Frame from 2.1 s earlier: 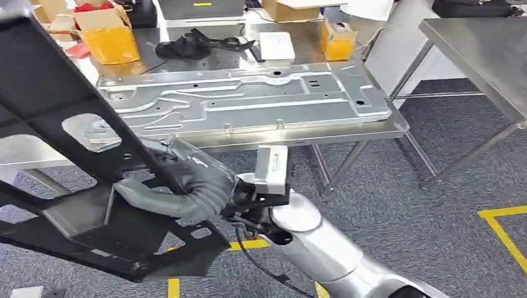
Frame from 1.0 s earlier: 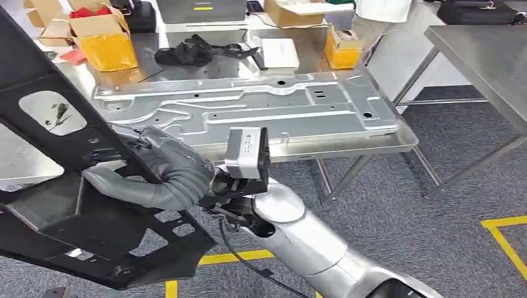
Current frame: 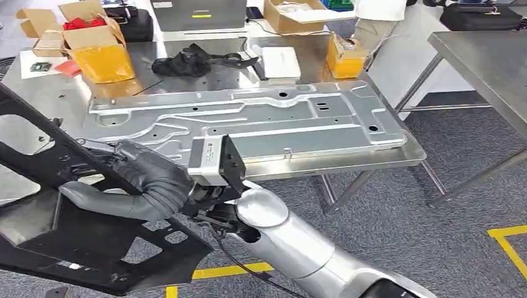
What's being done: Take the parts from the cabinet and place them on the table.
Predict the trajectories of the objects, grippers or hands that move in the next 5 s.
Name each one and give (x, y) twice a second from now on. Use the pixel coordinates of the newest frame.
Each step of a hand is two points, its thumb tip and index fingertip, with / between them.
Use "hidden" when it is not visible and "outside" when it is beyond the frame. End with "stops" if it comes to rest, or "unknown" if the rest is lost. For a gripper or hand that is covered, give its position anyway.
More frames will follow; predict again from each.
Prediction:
black plastic panel: (43, 191) (43, 194) (41, 196) (41, 202) (37, 209) (38, 198) (49, 156) (89, 111) (146, 91) (180, 101) (200, 133)
right robot hand: (59, 189)/(72, 143) (58, 190)/(72, 146) (58, 193)/(72, 148) (56, 198)/(69, 152) (49, 203)/(60, 156) (44, 189)/(54, 143) (52, 143)/(58, 104) (89, 101)/(96, 63) (143, 92)/(156, 49) (157, 112)/(173, 63) (145, 151)/(160, 95)

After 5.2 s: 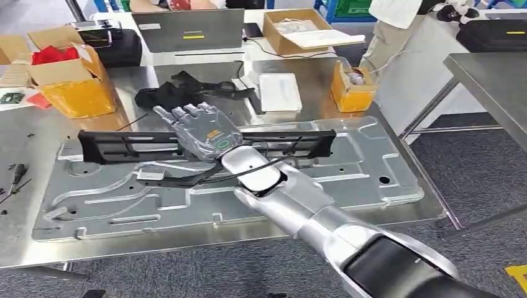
black plastic panel: (207, 146) (175, 179) (172, 183) (179, 181) (183, 179) (188, 169) (206, 151) (209, 133) (214, 116) (215, 101) (224, 88)
right robot hand: (140, 166)/(155, 108) (122, 173)/(127, 110) (130, 170)/(133, 98) (271, 162)/(236, 79) (475, 176)/(386, 92) (469, 206)/(388, 136) (444, 202)/(367, 145) (412, 206)/(350, 152) (354, 225)/(318, 190) (336, 272)/(318, 251) outside

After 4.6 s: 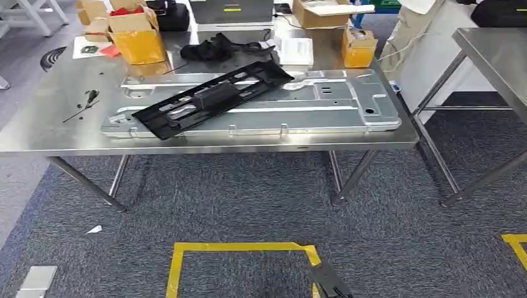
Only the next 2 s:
black plastic panel: (213, 99) (227, 85) (220, 72) (227, 62) (235, 51)

